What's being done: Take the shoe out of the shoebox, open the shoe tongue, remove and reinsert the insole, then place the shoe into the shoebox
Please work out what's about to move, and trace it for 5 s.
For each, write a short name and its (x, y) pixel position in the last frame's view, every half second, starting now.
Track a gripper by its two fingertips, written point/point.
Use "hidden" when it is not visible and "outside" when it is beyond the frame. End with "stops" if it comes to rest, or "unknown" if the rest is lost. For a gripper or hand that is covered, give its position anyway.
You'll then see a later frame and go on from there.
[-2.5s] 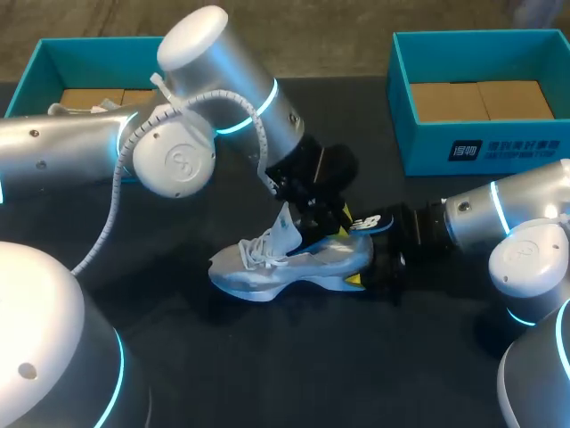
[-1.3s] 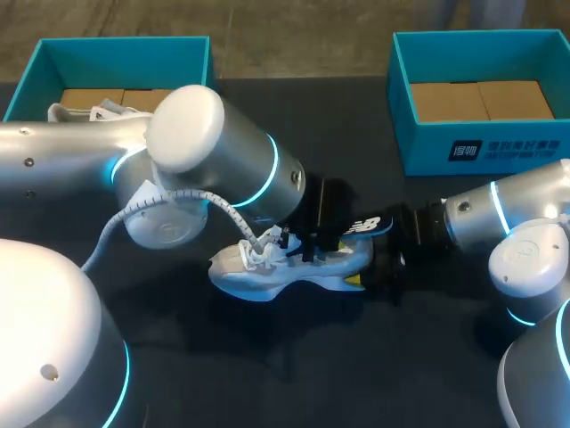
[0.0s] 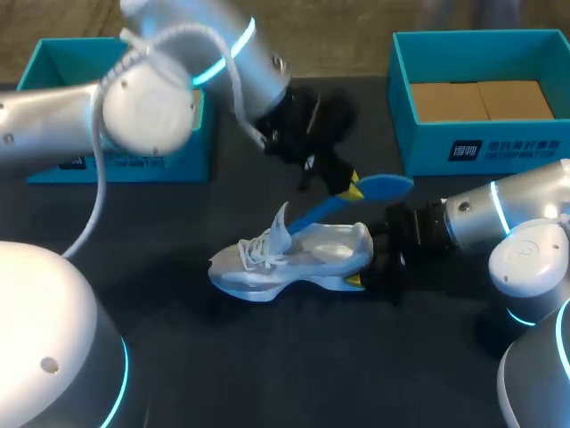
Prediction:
black and blue insole: (338, 209) (340, 195) (341, 180) (342, 167) (339, 161) (338, 140) (345, 129) (354, 143) (359, 156) (358, 159) (358, 162)
robot's left gripper: (358, 196)/(357, 198) (361, 165)/(360, 166) (357, 158)/(355, 159) (356, 137)/(355, 138) (351, 129)/(351, 130) (343, 108)/(343, 109) (350, 97)/(349, 97) (353, 93)/(353, 93) (357, 121)/(356, 121) stops

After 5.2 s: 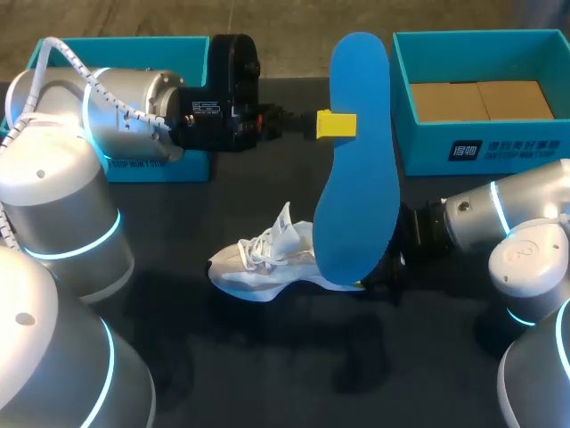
robot's right gripper: (345, 280)/(344, 246) (350, 280)/(351, 242) (366, 261)/(368, 223) (366, 248)/(371, 211) (364, 246)/(369, 207) (364, 241)/(368, 203) (360, 233)/(362, 195) (353, 231)/(352, 192) (350, 236)/(346, 196) stops

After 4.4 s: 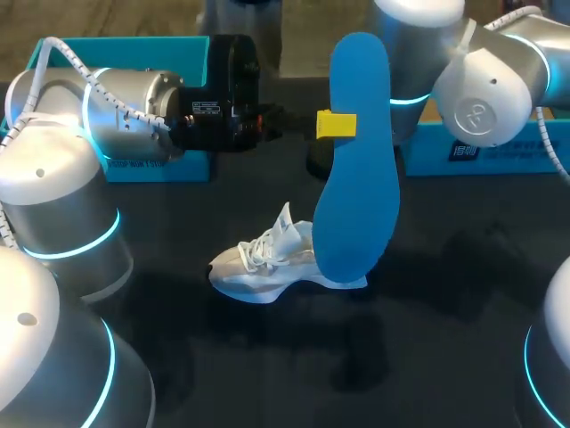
white sneaker: (290, 262) (290, 262) (290, 262) (290, 262) (290, 262) (290, 262) (290, 257) (289, 245) (288, 233) (289, 225) (291, 222)
robot's right gripper: (349, 236)/(345, 196) (349, 236)/(345, 196) (349, 236)/(345, 196) (340, 236)/(338, 196) (326, 239)/(323, 202) (319, 247)/(317, 213) (322, 245)/(322, 230) (321, 240)/(321, 239) (323, 227)/(324, 226) (325, 231)/(327, 230) (325, 232)/(327, 231)

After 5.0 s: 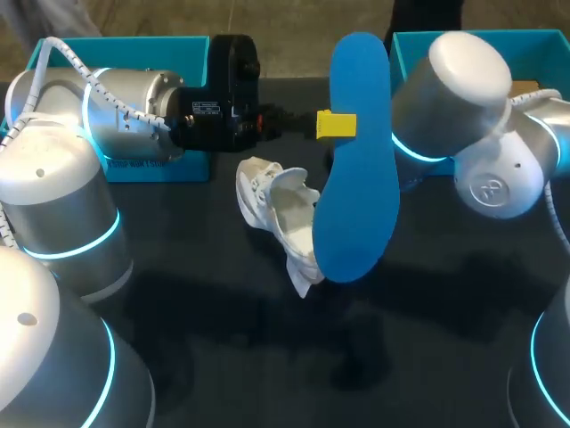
white sneaker: (291, 222) (305, 222) (310, 231) (311, 236) (309, 241) stops
black and blue insole: (358, 163) (358, 163) (358, 163) (358, 163) (358, 163) (358, 163) (358, 163) (358, 163) (348, 156) (335, 147) (328, 138)
robot's left gripper: (356, 125)/(355, 125) (356, 125)/(355, 125) (356, 125)/(355, 125) (356, 125)/(355, 125) (356, 125)/(355, 125) (356, 125)/(355, 125) (356, 125)/(355, 125) (356, 125)/(355, 125) (355, 129)/(354, 130) (332, 133)/(331, 135) (321, 127)/(321, 130)
robot's right gripper: (325, 232)/(327, 231) (334, 239)/(336, 239) (337, 249)/(339, 249) (336, 255)/(338, 255) (332, 261)/(334, 261) (314, 238)/(341, 245) (329, 206)/(357, 220) (350, 189)/(362, 208) (370, 162)/(376, 191) (390, 136)/(394, 170) (392, 135)/(395, 169)

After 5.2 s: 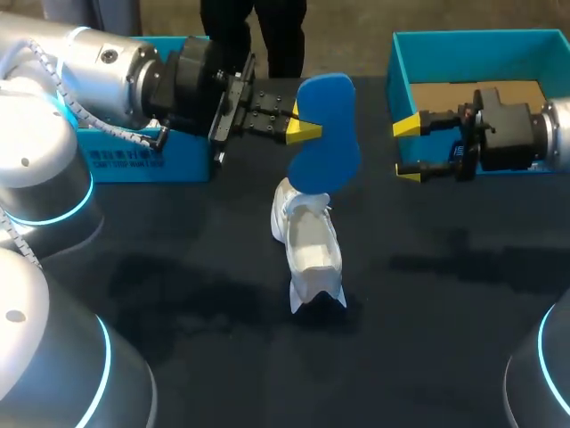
black and blue insole: (325, 135) (327, 148) (327, 143) (331, 145) (342, 156) (352, 158) (359, 153) (355, 163) (347, 170) (341, 174) (338, 173)
robot's left gripper: (321, 127)/(321, 129) (321, 144)/(321, 146) (323, 150)/(322, 152) (323, 146)/(323, 147) (337, 168)/(336, 169) (352, 170)/(352, 172) (355, 168)/(349, 179) (335, 143)/(307, 181) (335, 118)/(295, 160) (341, 114)/(289, 141) (348, 117)/(290, 129)
robot's right gripper: (393, 134)/(396, 168) (394, 123)/(398, 161) (392, 122)/(395, 162) (385, 118)/(388, 158) (370, 112)/(371, 153) (363, 129)/(364, 141) (365, 140)/(365, 142) (361, 150)/(361, 152) (353, 156)/(353, 158) (346, 162)/(347, 163) (342, 159)/(343, 160)

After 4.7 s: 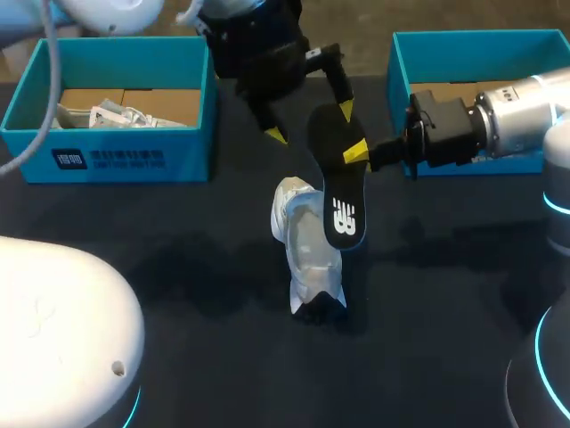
black and blue insole: (339, 174) (336, 172) (336, 171) (344, 165) (353, 160) (359, 158) (361, 160) (359, 169) (353, 172) (345, 173) (337, 174)
robot's left gripper: (344, 118)/(288, 138) (354, 117)/(295, 126) (359, 117)/(299, 122) (368, 109)/(309, 120) (352, 108)/(299, 131) (340, 122)/(299, 154) (332, 124)/(305, 161) (323, 127)/(302, 164) (322, 121)/(304, 159) (324, 116)/(310, 156) (333, 127)/(327, 147)
robot's right gripper: (345, 161)/(345, 163) (341, 158)/(341, 160) (341, 158)/(342, 160) (347, 155)/(347, 157) (360, 143)/(360, 145) (367, 142)/(367, 144) (368, 145)/(369, 147) (366, 153)/(366, 154) (359, 160)/(359, 161) (351, 161)/(351, 162) (341, 161)/(341, 163)

